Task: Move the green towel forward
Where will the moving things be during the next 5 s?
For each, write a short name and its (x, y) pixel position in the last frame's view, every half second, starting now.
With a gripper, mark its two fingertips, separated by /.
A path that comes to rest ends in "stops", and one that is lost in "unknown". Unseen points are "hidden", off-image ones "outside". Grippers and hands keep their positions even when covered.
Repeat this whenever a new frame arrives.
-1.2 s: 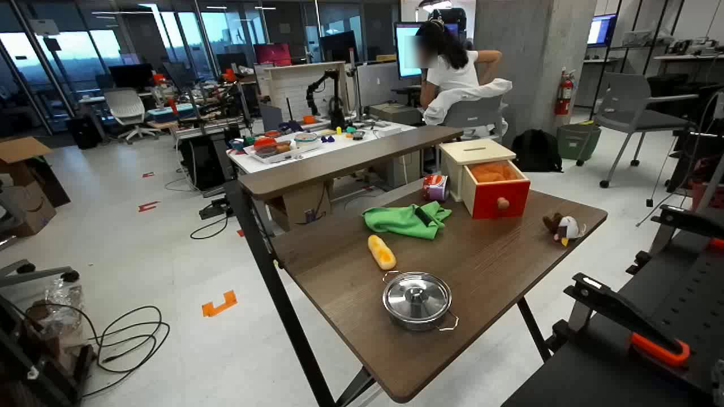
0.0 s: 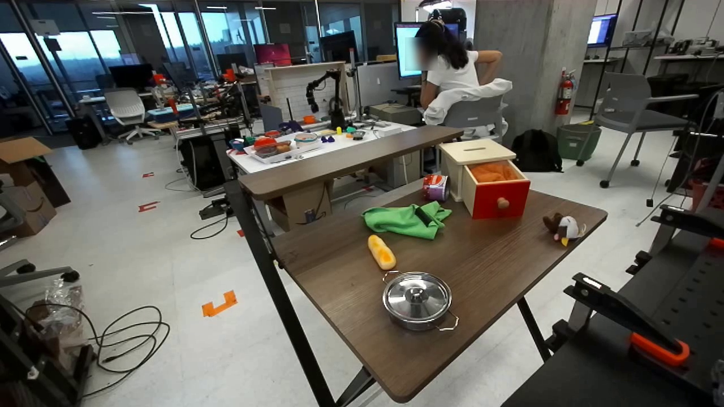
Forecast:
green towel: (407, 220) (407, 220) (407, 220) (407, 220) (407, 220) (407, 220) (407, 220) (407, 220) (407, 220) (410, 223) (422, 231)
gripper: outside (598, 66)/(544, 68) (564, 85)/(512, 87) (564, 92)/(511, 97) (531, 138)/(481, 147) (476, 156)/(433, 163) (437, 176)/(397, 182) (422, 193)/(384, 198) (420, 209)/(383, 214) (425, 221)/(389, 228) (435, 235)/(398, 245)

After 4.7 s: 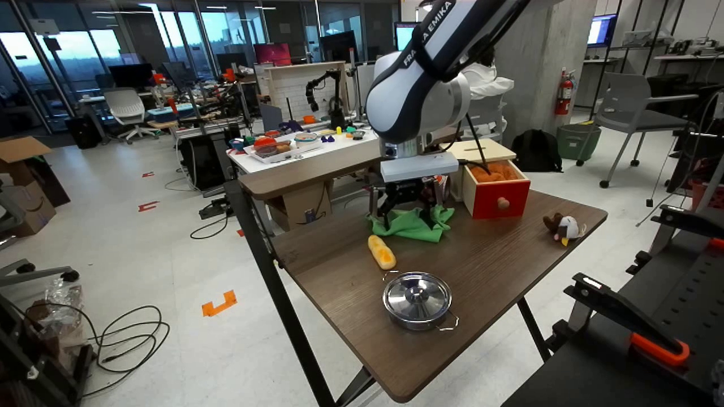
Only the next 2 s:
green towel: (412, 224) (428, 234) (458, 245) (483, 251) (481, 249)
gripper: (426, 223)/(390, 230) (441, 241)/(404, 252) (472, 248)/(433, 264) (497, 244)/(456, 260) (501, 211)/(458, 225)

